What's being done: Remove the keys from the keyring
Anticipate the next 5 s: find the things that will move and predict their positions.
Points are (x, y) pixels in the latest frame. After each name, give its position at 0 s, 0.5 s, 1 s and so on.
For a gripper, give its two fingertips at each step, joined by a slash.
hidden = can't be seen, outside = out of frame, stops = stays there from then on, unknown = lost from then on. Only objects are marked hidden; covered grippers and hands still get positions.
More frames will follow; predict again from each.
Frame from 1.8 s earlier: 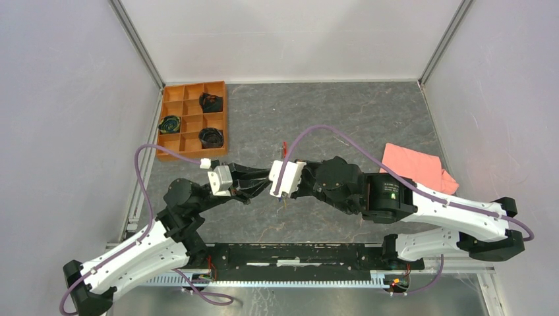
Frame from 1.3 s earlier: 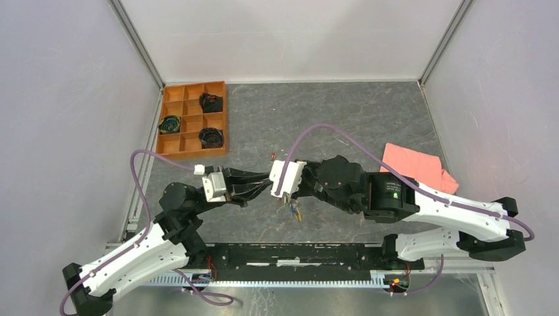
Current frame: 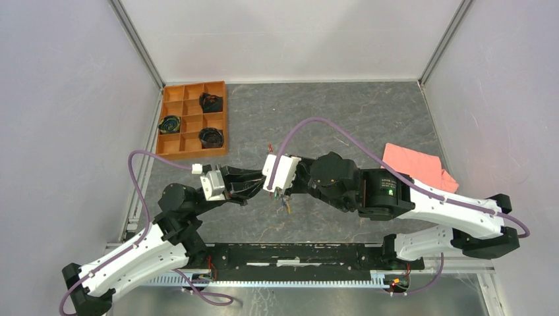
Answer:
metal keyring with red handle and colored keys: (277, 177) (277, 173) (278, 171) (279, 172) (281, 176) (284, 178) (283, 177) (281, 175) (281, 175) (282, 175) (290, 173)
robot's left gripper: (275, 170)/(276, 174) (274, 168)/(276, 171) (275, 168)/(276, 171) (276, 170)/(276, 171) (277, 172)/(277, 172) (278, 173)/(278, 173) (276, 167)/(276, 167) (274, 163)/(274, 163) (276, 161)/(276, 161) (280, 161)/(280, 161) (287, 163)/(287, 163)
robot's right gripper: (283, 161)/(283, 161) (283, 161)/(283, 161) (283, 163)/(283, 163) (281, 166)/(281, 166) (286, 166)/(286, 166) (291, 169)/(291, 169) (291, 168)/(291, 168) (288, 168)/(288, 168) (289, 166)/(289, 166) (292, 165)/(292, 165) (296, 162)/(296, 162)

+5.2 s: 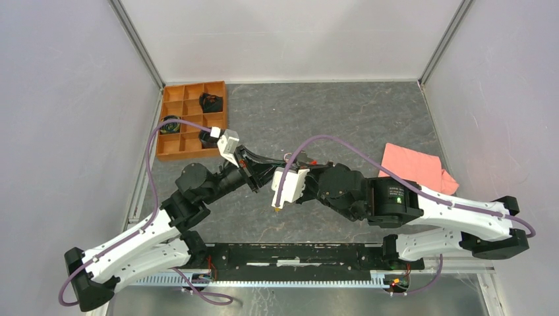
metal keyring with red handle and colored keys: (293, 173) (293, 172) (296, 171) (299, 168) (302, 163) (304, 161) (305, 159) (306, 157) (302, 174) (297, 197) (292, 215)
robot's left gripper: (288, 164)/(288, 164) (292, 165)/(292, 165) (292, 166)/(292, 166) (291, 164)/(291, 164) (293, 164)/(293, 164) (290, 161)/(290, 161) (288, 160)/(288, 160) (288, 159)/(288, 159) (278, 166)/(279, 169) (273, 169)/(277, 182) (281, 191)/(280, 206)
robot's right gripper: (297, 162)/(297, 162) (300, 161)/(300, 161) (301, 160)/(301, 160) (303, 158)/(303, 158) (303, 157)/(303, 157) (301, 159)/(301, 159) (298, 162)/(298, 162) (302, 151)/(302, 151) (295, 152)/(295, 152) (297, 205)/(297, 205) (294, 210)/(294, 210)

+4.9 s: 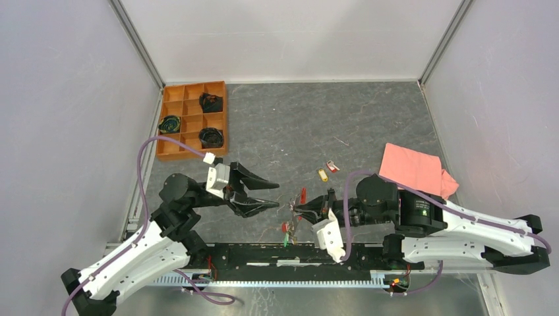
metal keyring with red handle and colored keys: (293, 216) (290, 213) (288, 211) (284, 208) (290, 195) (293, 169) (292, 168) (293, 166) (291, 171) (286, 176) (286, 176)
robot's left gripper: (280, 186)/(280, 202) (277, 199)/(276, 209) (277, 197)/(276, 208) (276, 198)/(275, 208) (278, 191)/(276, 208) (280, 170)/(285, 184) (283, 173)/(287, 184) (283, 171)/(283, 172) (282, 173)/(282, 173) (280, 177)/(280, 177) (277, 173)/(278, 173)
robot's right gripper: (295, 210)/(295, 210) (288, 194)/(288, 194) (285, 195)/(285, 195) (286, 199)/(286, 199) (281, 190)/(281, 190) (285, 165)/(285, 165) (287, 161)/(287, 161) (298, 165)/(298, 165) (301, 161)/(301, 161) (297, 160)/(297, 160) (294, 165)/(294, 165)

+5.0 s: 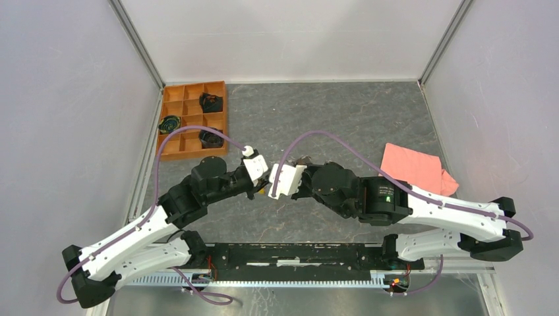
metal keyring with red handle and colored keys: (286, 175) (283, 198) (289, 222) (292, 226) (292, 225) (291, 223) (289, 221) (288, 221) (287, 220) stops
robot's left gripper: (278, 174)/(278, 174) (284, 194)/(285, 195) (284, 221)/(284, 221) (287, 225)/(287, 225) (287, 223)/(286, 223) (286, 221)/(286, 221) (283, 219)/(283, 219) stops
robot's right gripper: (295, 163)/(295, 163) (302, 175)/(302, 175) (305, 197)/(305, 197) (302, 201)/(302, 201) (301, 204)/(301, 204) (303, 203)/(303, 203) (305, 205)/(305, 205) (304, 203)/(304, 203) (298, 196)/(298, 196) (296, 199)/(296, 199) (297, 201)/(297, 201)

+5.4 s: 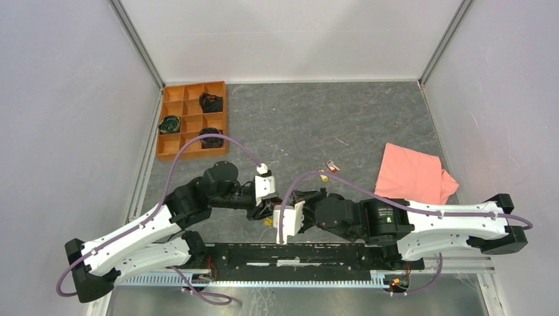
metal keyring with red handle and colored keys: (284, 213) (283, 208) (283, 202) (283, 200) (284, 198) (282, 199) (282, 197) (280, 196) (276, 196) (282, 197) (286, 197)
robot's left gripper: (283, 203)/(283, 212) (282, 191)/(283, 200) (285, 186)/(287, 192) (289, 189)/(289, 191) (288, 189)/(288, 189) (285, 184)/(285, 184) (281, 181)/(281, 181) (277, 178)/(277, 178) (276, 176)/(277, 179) (282, 178)/(283, 183) (286, 181)/(287, 186)
robot's right gripper: (293, 192)/(293, 192) (293, 186)/(293, 186) (292, 183)/(292, 183) (292, 183)/(292, 183) (293, 182)/(293, 182) (297, 184)/(297, 184) (293, 183)/(293, 183) (289, 182)/(289, 182) (287, 177)/(287, 177) stops

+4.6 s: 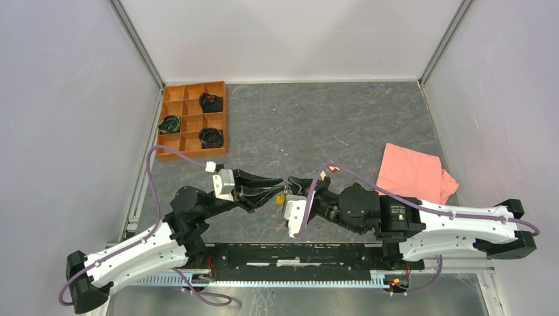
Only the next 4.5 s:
robot's left gripper: (284, 180)/(285, 185) (286, 182)/(287, 187) (283, 183)/(284, 188) (283, 182)/(284, 186) (283, 185)/(284, 190) (283, 188)/(284, 193) (284, 189)/(284, 194) (287, 192)/(287, 194) (286, 192)/(286, 192) (279, 192)/(279, 192)

